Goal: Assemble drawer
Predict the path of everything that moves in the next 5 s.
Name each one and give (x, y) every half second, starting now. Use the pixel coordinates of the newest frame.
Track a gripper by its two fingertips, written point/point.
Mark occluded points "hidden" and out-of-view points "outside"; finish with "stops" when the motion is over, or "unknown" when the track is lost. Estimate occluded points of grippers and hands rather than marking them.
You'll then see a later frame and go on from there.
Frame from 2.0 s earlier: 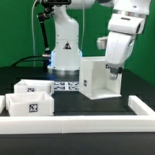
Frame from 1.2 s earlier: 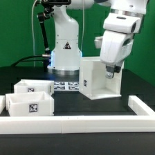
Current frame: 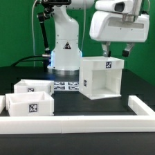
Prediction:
white drawer housing: (101, 77) (101, 77) (101, 77) (101, 77) (101, 78) (102, 78) (102, 78) (96, 81) (97, 87) (99, 91) (99, 91)
gripper: (109, 55)/(125, 55) (110, 52)/(126, 52) (109, 51)/(124, 51) (110, 60)/(124, 59) (112, 63)/(121, 62) (117, 63)/(117, 63) (116, 63)/(117, 63) (111, 65)/(112, 65) (115, 70)/(116, 70) (117, 73)/(118, 73) (119, 74)/(120, 74)

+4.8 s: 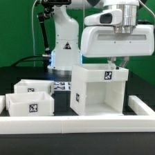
white drawer housing: (99, 91) (100, 91) (100, 92) (101, 91) (101, 90) (104, 90) (112, 90) (118, 93) (126, 95) stops
gripper: (118, 73)/(119, 73) (118, 76)/(120, 76) (121, 76)/(122, 76) (121, 76)/(123, 76) (122, 75)/(124, 75) (120, 76)/(121, 76) (122, 76)/(123, 76) (123, 80)/(124, 80) (131, 83)/(132, 84) (128, 82)/(134, 85) (118, 66)/(137, 66)

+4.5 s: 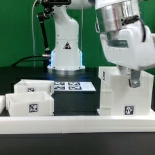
gripper: (128, 82)/(134, 85) (118, 66)/(137, 66) (117, 64)/(138, 62) (104, 64)/(132, 60) (86, 63)/(113, 57) (60, 66)/(86, 60) (54, 69)/(80, 64) (37, 86)/(61, 82) (31, 92)/(56, 88) (32, 102)/(56, 99) (34, 106)/(53, 104)

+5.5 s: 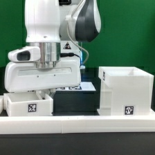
white drawer with knob: (29, 105) (36, 101) (40, 99) (45, 98) (52, 99) (58, 100) (65, 104) (74, 106) (81, 107) (84, 107) (87, 108)
gripper: (44, 105)/(46, 104) (50, 102)/(51, 101) (54, 90)/(55, 90) (51, 94)/(52, 93) (49, 94)/(50, 93) (56, 96)/(56, 96) (58, 99)/(59, 98) (69, 102)/(69, 102) (70, 103)/(70, 102) (77, 103)/(77, 102) (79, 104)/(79, 103)

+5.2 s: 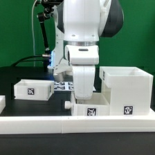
white drawer with knob: (89, 108) (88, 108) (93, 109) (93, 109) (97, 109) (97, 110) (96, 111) (96, 111) (96, 111) (96, 111) (98, 111)
gripper: (80, 104)/(80, 103) (80, 104)/(80, 104) (83, 105)/(83, 104) (83, 105)/(83, 104) (88, 105)/(88, 105) (87, 106)/(86, 103) (89, 95)/(87, 89) (72, 93)/(71, 87) (60, 105)/(59, 96) (70, 112)/(67, 102) (79, 114)/(77, 104)

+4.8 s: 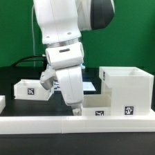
white drawer with knob: (96, 111) (100, 110) (106, 110) (116, 110) (121, 110) stops
gripper: (78, 113)/(76, 103) (81, 114)/(78, 104) (88, 115)/(83, 105) (94, 116)/(88, 106) (100, 116)/(93, 105) (76, 112)/(72, 102) (56, 92)/(59, 86) (54, 93)/(61, 87) (41, 87)/(58, 83) (36, 83)/(57, 80) (36, 79)/(58, 77)

